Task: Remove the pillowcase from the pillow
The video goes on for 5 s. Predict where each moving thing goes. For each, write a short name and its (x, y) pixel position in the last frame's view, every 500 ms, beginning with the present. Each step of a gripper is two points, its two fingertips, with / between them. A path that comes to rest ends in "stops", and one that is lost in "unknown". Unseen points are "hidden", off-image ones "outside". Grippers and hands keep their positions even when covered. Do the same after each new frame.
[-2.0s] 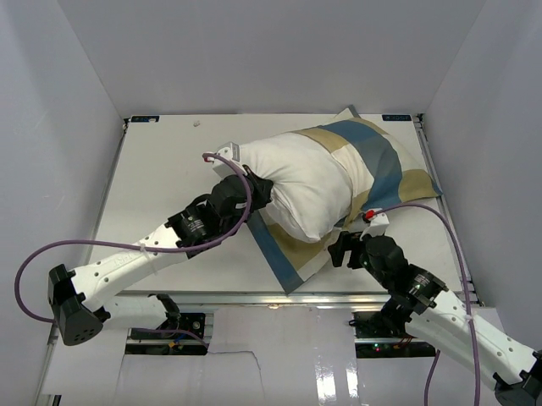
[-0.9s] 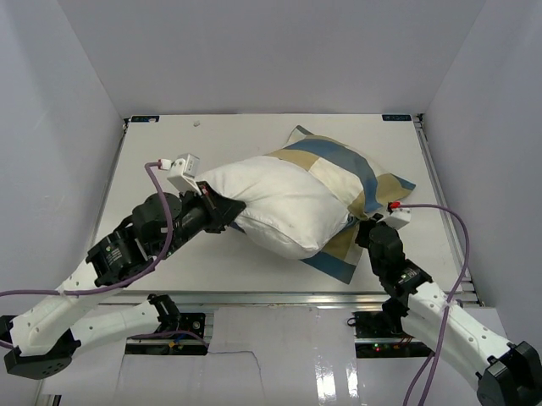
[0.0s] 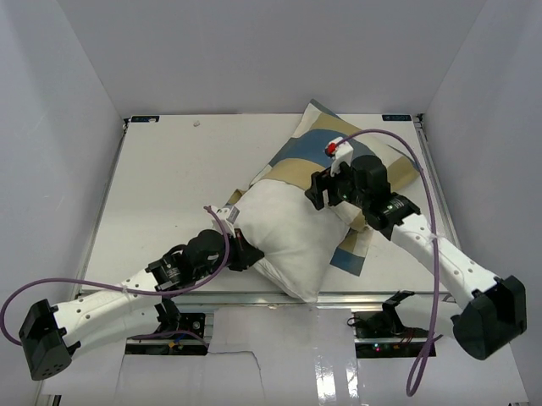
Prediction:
white pillow: (312, 206) (309, 201) (277, 193) (274, 201) (279, 198) (277, 193) (274, 191) (267, 186) (263, 198) (259, 193) (258, 189)
blue and tan checked pillowcase: (337, 174) (347, 176) (339, 190) (340, 191) (343, 187) (343, 186) (341, 187) (330, 186) (322, 205) (326, 195) (328, 172)
robot's left gripper: (262, 253)/(262, 253) (263, 243)/(263, 243) (214, 219)/(214, 219) (213, 225)/(213, 225) (219, 227)/(219, 227) (226, 213)/(226, 213) (223, 210)/(223, 210) (216, 202)/(216, 202) (189, 201)/(189, 201) (173, 190)/(173, 190) (165, 185)/(165, 185)
robot's right gripper: (305, 192)/(324, 181) (307, 158)/(307, 158) (327, 138)/(327, 138) (317, 138)/(337, 136) (326, 220)/(345, 212) (327, 235)/(345, 228) (318, 226)/(335, 219) (328, 209)/(328, 209) (356, 199)/(356, 199) (368, 187)/(368, 187) (368, 180)/(368, 180)

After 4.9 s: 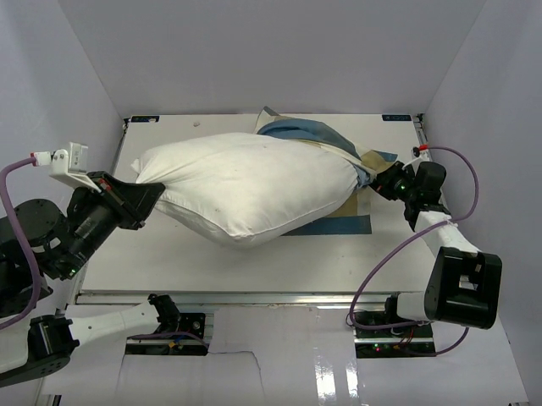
white pillow: (251, 183) (275, 203) (294, 219) (288, 217) (264, 212) (246, 206) (251, 206) (262, 199) (270, 183) (270, 178) (269, 191)
blue and tan checked pillowcase: (326, 173) (334, 168) (340, 164) (343, 167) (339, 181) (332, 184) (338, 191) (341, 198) (337, 198) (334, 204) (339, 200)
robot's left gripper: (158, 182)/(158, 182) (211, 218)/(211, 218) (244, 250)/(244, 250) (237, 247)/(237, 247) (212, 222)/(212, 222) (158, 209)/(158, 209) (172, 209)/(172, 209) (199, 180)/(199, 180) (207, 166)/(207, 166) (184, 146)/(184, 146) (176, 160)/(176, 160)
robot's right gripper: (368, 179)/(368, 179) (358, 181)/(373, 184) (316, 163)/(336, 153) (304, 155)/(324, 142) (329, 136)/(329, 136) (349, 139)/(349, 139) (341, 146)/(360, 150) (343, 196)/(364, 192) (346, 219)/(361, 219) (373, 204)/(373, 204) (375, 190)/(375, 190)

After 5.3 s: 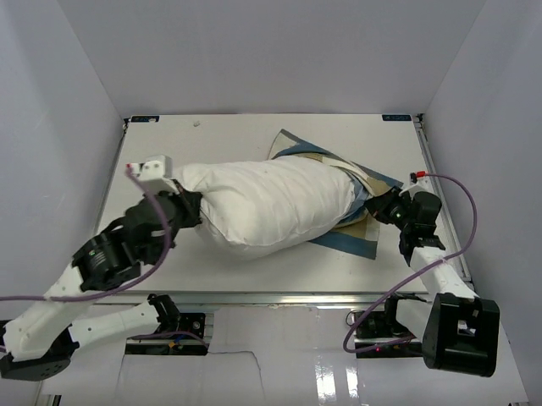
white pillow: (269, 202) (279, 201) (274, 204) (270, 208) (258, 212) (242, 227) (222, 210) (204, 157) (183, 172) (200, 191) (201, 191)
blue and tan checked pillowcase: (345, 195) (372, 178) (373, 183) (370, 184) (355, 186) (355, 206) (352, 201) (349, 192) (342, 192) (334, 191) (334, 192)
robot's left gripper: (200, 193)/(200, 193) (223, 194)/(253, 199) (275, 188)/(303, 201) (298, 217)/(303, 220) (279, 207)/(279, 207) (234, 208)/(234, 208) (217, 172)/(217, 172) (181, 125)/(181, 125) (196, 150)/(196, 150) (218, 160)/(235, 153) (221, 190)/(244, 189)
robot's right gripper: (365, 199)/(365, 199) (353, 209)/(353, 209) (352, 210)/(352, 210) (351, 216)/(351, 216) (369, 205)/(369, 205) (397, 197)/(397, 197) (405, 185)/(405, 185) (405, 186)/(405, 186) (390, 198)/(390, 198) (372, 196)/(387, 205) (364, 202)/(385, 205)

